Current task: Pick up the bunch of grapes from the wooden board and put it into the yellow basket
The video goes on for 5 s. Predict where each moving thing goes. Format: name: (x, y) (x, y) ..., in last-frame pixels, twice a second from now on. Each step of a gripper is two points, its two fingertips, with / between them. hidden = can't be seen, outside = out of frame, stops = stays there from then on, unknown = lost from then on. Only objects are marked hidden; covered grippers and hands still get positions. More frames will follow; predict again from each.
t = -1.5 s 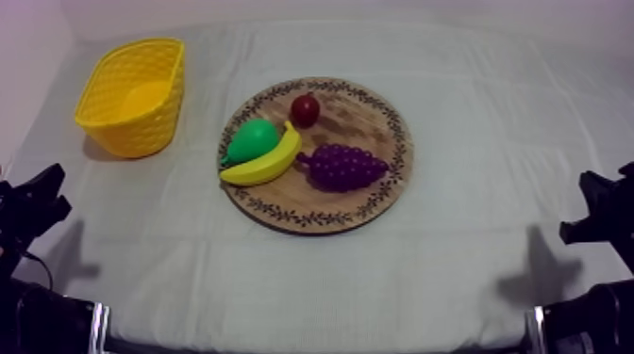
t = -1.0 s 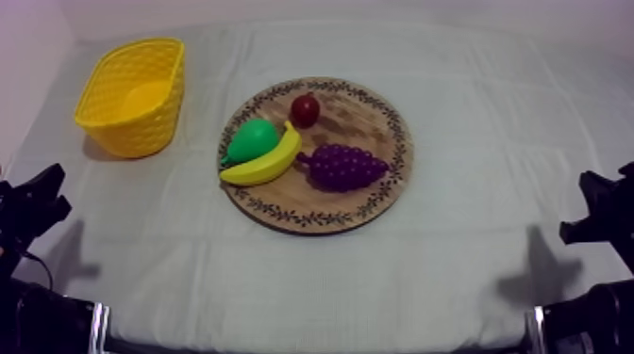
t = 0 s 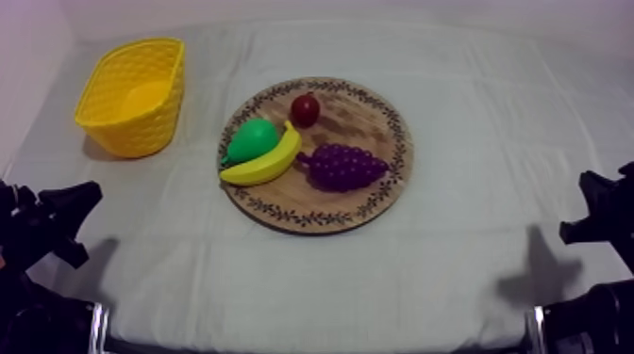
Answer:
robot's left gripper: (98, 196)/(98, 196) (110, 191)/(110, 191) (141, 157)/(141, 157) (235, 128)/(235, 128) (329, 131)/(329, 131) (350, 120)/(351, 123) (339, 104)/(355, 152) (340, 109)/(361, 179) (341, 128)/(360, 191) (338, 134)/(355, 188) (329, 138)/(346, 187)

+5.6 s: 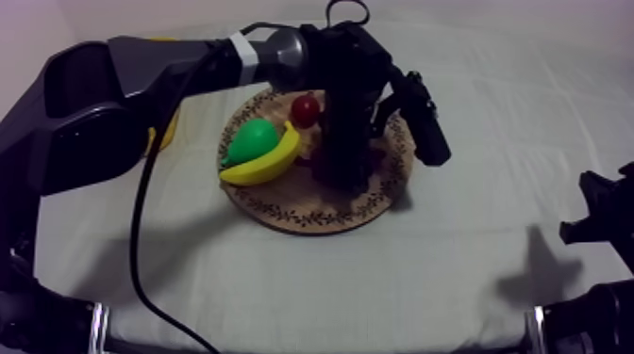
purple bunch of grapes: (344, 162) (345, 155) (337, 128) (318, 100) (259, 52) (181, 21) (133, 23) (113, 39) (122, 64) (131, 90) (150, 97)
robot's left gripper: (330, 147)/(346, 185) (329, 138)/(346, 179) (319, 109)/(341, 157) (298, 83)/(326, 133) (242, 46)/(275, 78) (164, 21)/(199, 36) (102, 31)/(138, 35) (101, 47)/(136, 49) (115, 77)/(149, 79) (115, 88)/(150, 89) (100, 86)/(149, 86)

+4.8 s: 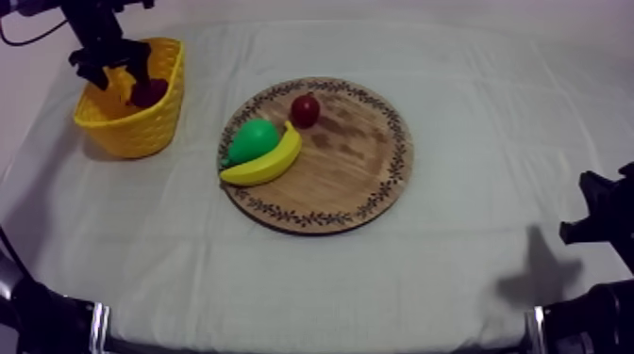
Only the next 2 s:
robot's left gripper: (104, 88)/(149, 89) (101, 73)/(145, 73) (90, 57)/(121, 57) (58, 63)/(78, 63) (38, 110)/(41, 110)

